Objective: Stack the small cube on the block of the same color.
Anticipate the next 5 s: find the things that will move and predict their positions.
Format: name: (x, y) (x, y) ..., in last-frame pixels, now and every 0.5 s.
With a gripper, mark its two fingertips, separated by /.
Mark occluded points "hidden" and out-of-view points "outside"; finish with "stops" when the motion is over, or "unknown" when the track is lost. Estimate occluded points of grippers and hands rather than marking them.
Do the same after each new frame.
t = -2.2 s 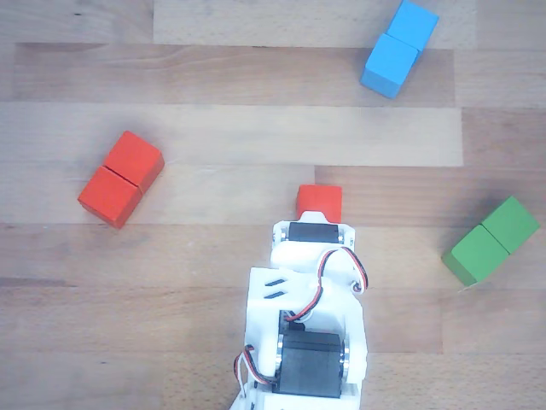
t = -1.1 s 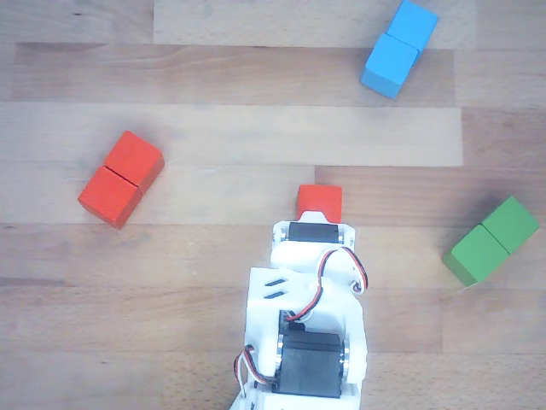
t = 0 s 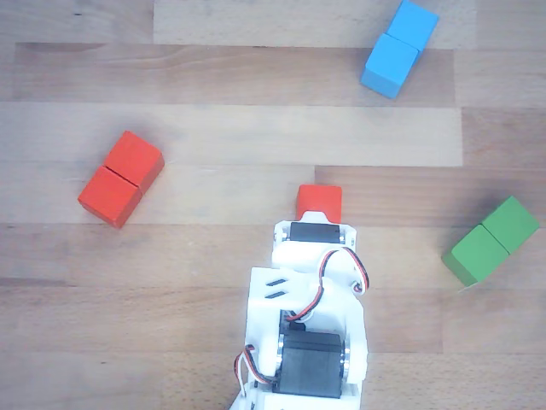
white robot gripper: (315, 214)/(314, 224) (316, 206)/(315, 217) (317, 198)/(317, 209) (323, 190)/(322, 203) (327, 190)/(325, 207) (326, 173)/(322, 220) (325, 165)/(321, 229) (324, 170)/(320, 233) (331, 175)/(326, 236) (348, 180)/(340, 237) (333, 186)/(328, 236)

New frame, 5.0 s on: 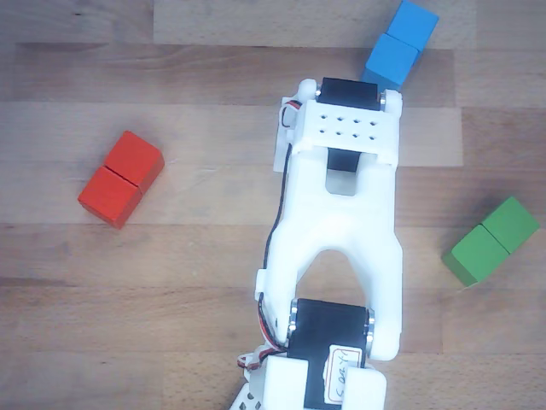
white robot gripper: (333, 186)/(328, 236) (329, 200)/(326, 235) (330, 196)/(326, 232) (315, 178)/(313, 215) (235, 164)/(242, 199) (155, 150)/(170, 182) (105, 143)/(126, 173) (103, 147)/(124, 178) (103, 151)/(124, 182) (98, 144)/(125, 183) (90, 132)/(125, 183)

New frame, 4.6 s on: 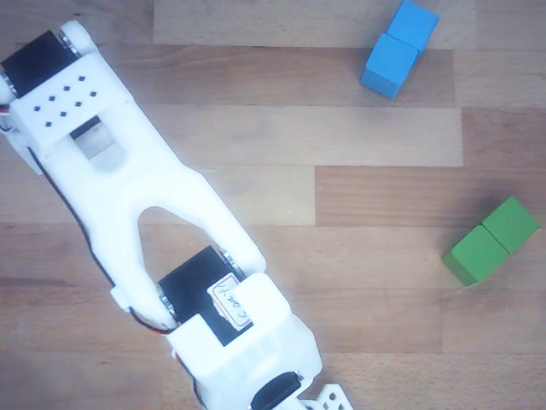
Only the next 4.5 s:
white robot gripper: (96, 142)/(125, 183) (88, 129)/(125, 183) (122, 97)/(152, 155) (299, 63)/(301, 124) (336, 101)/(332, 160) (327, 161)/(325, 189) (319, 188)/(318, 204) (316, 204)/(315, 216) (316, 211)/(315, 222) (316, 212)/(315, 223)

